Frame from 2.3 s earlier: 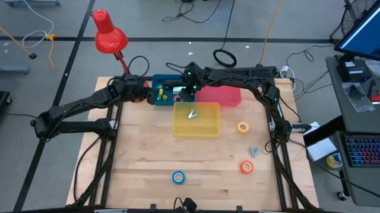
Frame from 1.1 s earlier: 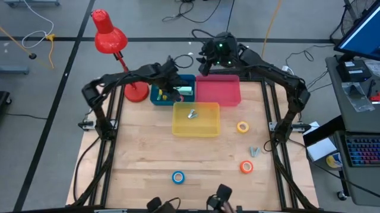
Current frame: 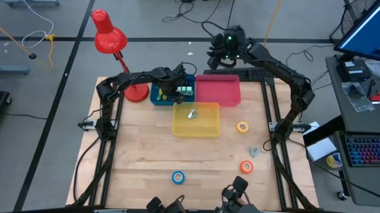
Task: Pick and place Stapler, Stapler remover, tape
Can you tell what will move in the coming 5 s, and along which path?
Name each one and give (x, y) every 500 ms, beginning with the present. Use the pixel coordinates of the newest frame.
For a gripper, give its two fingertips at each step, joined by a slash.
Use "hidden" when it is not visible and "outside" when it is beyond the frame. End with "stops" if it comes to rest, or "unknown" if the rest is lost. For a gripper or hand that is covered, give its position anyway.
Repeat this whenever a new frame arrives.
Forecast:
red tape roll: hidden hidden (176, 95) (191, 80) (204, 83) (213, 82) (215, 82) (217, 81) (218, 81) (220, 83) (223, 82)
robot's left gripper: (171, 95)/(176, 99) (171, 100)/(176, 104) (173, 96)/(174, 97) (190, 76)/(190, 77) (203, 79)/(203, 80) (213, 79)/(213, 80) (217, 75)/(217, 76) (219, 79)/(219, 80) (219, 79)/(220, 80) (221, 81)/(221, 82) (208, 66)/(211, 71)
robot's right gripper: (206, 53)/(209, 49) (211, 50)/(213, 46) (211, 50)/(213, 46) (214, 52)/(217, 49) (226, 61)/(228, 58) (224, 77)/(226, 75) (220, 82)/(222, 78) (219, 83)/(220, 79) (217, 82)/(218, 80) (217, 84)/(217, 83) (220, 81)/(220, 81)

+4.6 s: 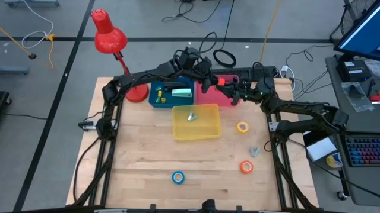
red tape roll: (220, 83) (223, 82) hidden hidden hidden hidden (223, 95) stops
robot's left gripper: (220, 79)/(221, 81) (203, 67)/(207, 72) (191, 75)/(196, 80) (189, 79)/(194, 85) (193, 74)/(200, 82) (184, 95)/(189, 102) (173, 122)/(177, 132) (165, 117)/(170, 125) (151, 111)/(154, 118) (147, 114)/(150, 121) (147, 114)/(150, 122)
robot's right gripper: (216, 84)/(216, 83) (220, 83)/(221, 83) (218, 89)/(219, 88) (221, 92)/(222, 91) (223, 96)/(224, 94) (222, 96)/(227, 90) (229, 103)/(234, 98) (242, 122)/(247, 117) (243, 123)/(247, 118) (244, 126)/(249, 121) (246, 127)/(250, 122)

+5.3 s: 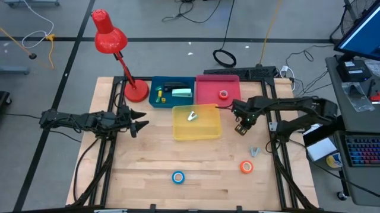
yellow tape roll: (242, 127) (225, 92) (224, 84) (227, 85) (229, 86) stops
robot's right gripper: (246, 126)/(247, 126) (228, 90)/(229, 89) (226, 81)/(227, 80) (231, 81)/(231, 80) (231, 82)/(233, 79) (231, 92)/(233, 88) (251, 135)/(251, 132) (253, 155)/(253, 155) (248, 160)/(248, 157) (248, 167)/(245, 159) (247, 165)/(244, 157)

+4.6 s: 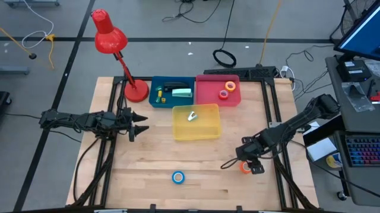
orange tape roll: (246, 167) (246, 167) (246, 162) (239, 153) (223, 126) (214, 99) (214, 85) (217, 83) stops
robot's left gripper: (148, 119)/(150, 127) (148, 119)/(150, 127) (148, 119)/(150, 127) (148, 119)/(150, 127) (148, 119)/(150, 127) (148, 118)/(150, 126) (148, 118)/(150, 126) (148, 118)/(150, 125) (147, 115)/(150, 123) (148, 115)/(150, 123) (148, 111)/(149, 118)
robot's right gripper: (248, 167)/(246, 158) (247, 165)/(245, 157) (245, 159)/(245, 158) (239, 152)/(238, 151) (220, 124)/(220, 123) (212, 89)/(212, 88) (212, 80)/(213, 79) (219, 78)/(220, 78) (220, 81)/(220, 80) (219, 82)/(222, 78) (221, 77)/(222, 75)

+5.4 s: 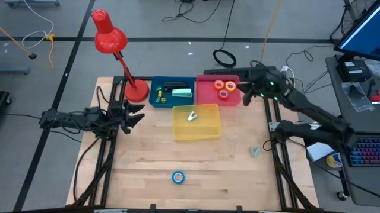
blue tape roll: (178, 177) (178, 177) (178, 177) (178, 177) (178, 177) (178, 177) (177, 176) (181, 166) (196, 138) (204, 116) (205, 111)
robot's left gripper: (145, 106)/(145, 114) (142, 104)/(139, 112) (166, 131)/(168, 139) (168, 166)/(175, 171) (169, 171)/(177, 175) (170, 175)/(179, 178) (168, 176)/(174, 177) (173, 171)/(174, 172) (198, 136)/(198, 136) (205, 112)/(205, 111) (207, 108)/(207, 107)
robot's right gripper: (236, 85)/(236, 85) (242, 95)/(242, 95) (243, 96)/(243, 96) (243, 96)/(243, 96) (243, 96)/(243, 96) (243, 95)/(243, 95) (243, 95)/(243, 95) (243, 96)/(243, 95) (238, 103)/(238, 103) (229, 105)/(229, 104) (218, 105)/(218, 97)

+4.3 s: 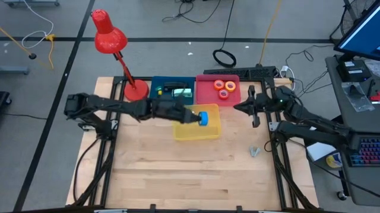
blue tape roll: (203, 118) (204, 113) (206, 108) (206, 106) (207, 106) (207, 106) (210, 94) (209, 87) (208, 87) (209, 91) (209, 93)
robot's left gripper: (203, 119)/(204, 119) (207, 109)/(207, 109) (207, 108)/(207, 107) (207, 109)/(207, 109) (207, 111)/(207, 110) (204, 109)/(205, 108) (200, 110)/(202, 109) (197, 111)/(200, 112) (177, 107)/(182, 110) (159, 107)/(163, 109) (153, 110)/(156, 113)
robot's right gripper: (234, 106)/(234, 106) (220, 106)/(220, 101) (212, 105)/(212, 95) (208, 105)/(208, 95) (199, 108)/(198, 101) (202, 102)/(202, 100) (207, 90)/(207, 89) (206, 83)/(206, 82) (207, 85)/(207, 84) (208, 88)/(208, 87) (210, 91)/(210, 88)

